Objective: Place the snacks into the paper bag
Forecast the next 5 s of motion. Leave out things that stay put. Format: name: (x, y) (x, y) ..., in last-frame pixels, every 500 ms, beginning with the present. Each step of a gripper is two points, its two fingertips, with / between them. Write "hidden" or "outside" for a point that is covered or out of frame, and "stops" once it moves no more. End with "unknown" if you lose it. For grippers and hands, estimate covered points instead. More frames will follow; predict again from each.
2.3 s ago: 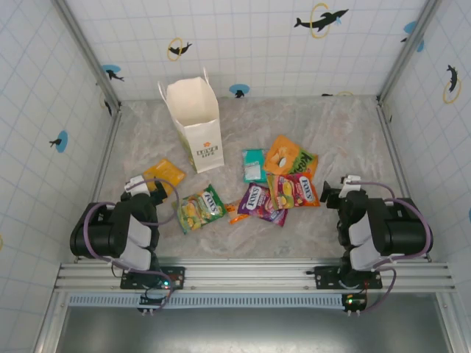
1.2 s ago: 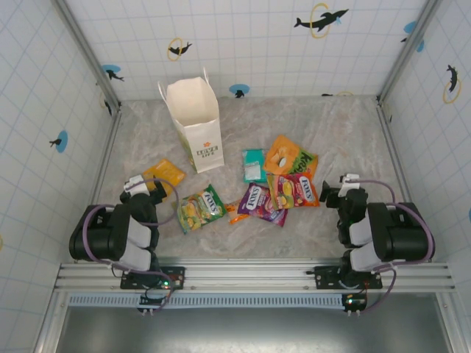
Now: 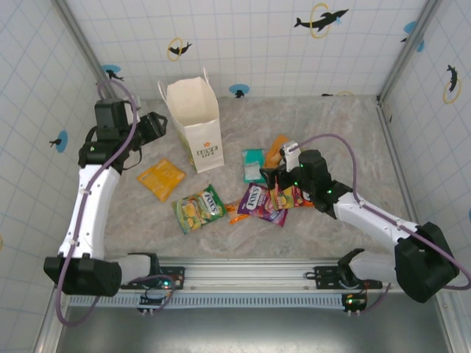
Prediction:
white paper bag: (197, 124) (197, 124) (197, 123) (200, 123) (205, 127) (214, 135) (216, 137) stops
robot's left gripper: (151, 127)/(166, 120) (168, 120)/(182, 114) (177, 119)/(187, 115) (178, 119)/(178, 119) (185, 121)/(185, 121) (194, 130)/(194, 130) (191, 133)/(200, 130) (172, 122)/(192, 116) (164, 146)/(185, 141) (169, 179)/(187, 174) (169, 180)/(188, 174)
robot's right gripper: (261, 170)/(282, 159) (259, 172)/(281, 162) (259, 174)/(280, 165) (259, 174)/(280, 165) (260, 173)/(282, 164) (281, 167)/(304, 165) (286, 169)/(309, 168) (291, 175)/(315, 170) (296, 190)/(311, 172) (301, 223)/(304, 203) (300, 212)/(303, 195)

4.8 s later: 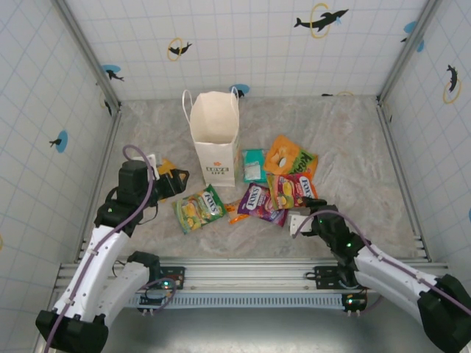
orange-red Fox's candy bag: (292, 190) (292, 190) (292, 189) (284, 171) (275, 153) (258, 117) (238, 77) (214, 86) (216, 94) (219, 129) (217, 136)
robot's left gripper: (169, 180)/(187, 173) (170, 182)/(188, 175) (170, 182)/(188, 176) (173, 174)/(192, 173) (171, 141)/(191, 138) (179, 130)/(194, 124) (187, 134)/(194, 131) (191, 131)/(194, 129) stops
robot's right gripper: (300, 215)/(303, 197) (297, 209)/(299, 194) (296, 199)/(298, 195) (292, 186)/(292, 184) (284, 157)/(285, 155) (287, 108)/(288, 107) (253, 78)/(255, 77) (226, 84)/(227, 84) (224, 92)/(226, 92) (218, 98)/(227, 99) (231, 104)/(242, 104)

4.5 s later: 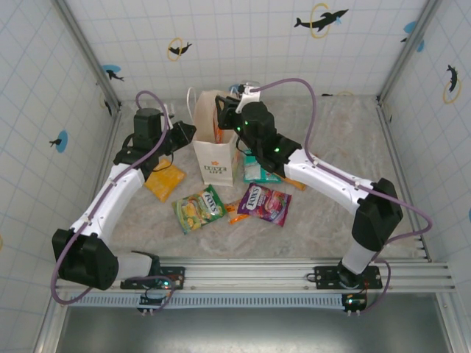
orange-red Fox's candy bag: (219, 129) (217, 136) (215, 143) (213, 150) stops
purple Fox's candy bag: (265, 204) (265, 204) (265, 204) (265, 204) (265, 204) (265, 203) (264, 203) (264, 202) (263, 201) (262, 200) (253, 166)
robot's right gripper: (218, 98)/(227, 99) (230, 104)/(242, 103) (268, 163)/(280, 163) (261, 213)/(274, 201) (267, 224)/(273, 207) (262, 224)/(269, 207) (261, 222)/(267, 205) (261, 217)/(267, 203) (265, 209)/(266, 207) (266, 204)/(267, 202) (261, 171)/(263, 170)

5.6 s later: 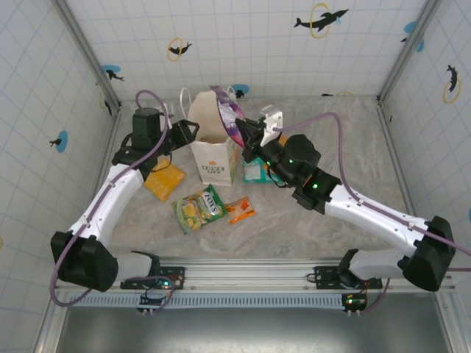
purple Fox's candy bag: (231, 117) (207, 95) (204, 101) (208, 98) (211, 109) (216, 146) stops
robot's left gripper: (187, 132)/(198, 126) (181, 122)/(190, 118) (178, 114)/(186, 110) (186, 107)/(186, 107) stops
robot's right gripper: (238, 120)/(240, 119) (214, 97)/(216, 96) (209, 102)/(211, 101) (213, 99)/(215, 99) (214, 102)/(216, 102) (215, 107)/(224, 106) (240, 157)/(247, 155) (284, 165)/(291, 167) (310, 163)/(316, 167) (313, 152)/(320, 157) (309, 151)/(315, 156)

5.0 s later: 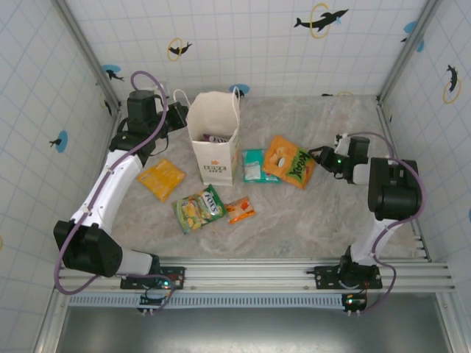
orange Krax snack bag: (288, 162) (287, 162) (288, 158) (298, 138) (294, 103) (269, 69) (239, 75) (208, 90) (207, 104) (205, 113) (207, 123)
robot's right gripper: (309, 151)/(315, 156) (306, 154)/(312, 158) (310, 159)/(310, 159) (315, 129)/(315, 129) (305, 92)/(305, 92) (280, 50)/(280, 50) (231, 47)/(231, 47) (212, 74)/(212, 74) (212, 86)/(212, 86) (208, 99)/(208, 99) (203, 103)/(206, 105)

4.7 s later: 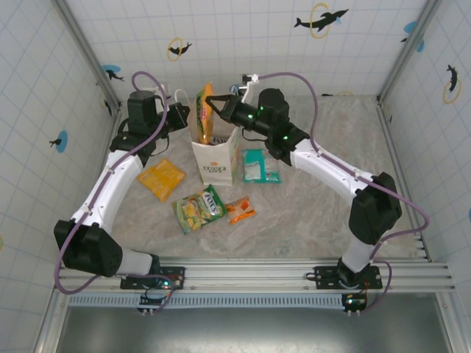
orange Krax snack bag: (205, 115) (208, 129) (210, 135) stops
teal snack packet: (261, 165) (261, 165) (261, 165) (261, 165) (261, 165) (261, 165) (261, 165) (261, 165) (260, 163) (260, 158) (271, 146)
robot's right gripper: (207, 99)/(207, 99) (203, 102)/(207, 104) (217, 114)/(223, 115) (261, 158)/(268, 161) (266, 175)/(275, 169) (270, 189)/(271, 177) (265, 190)/(265, 178) (262, 187)/(262, 178) (262, 179)/(262, 179) (267, 161)/(267, 161) (271, 145)/(271, 145)

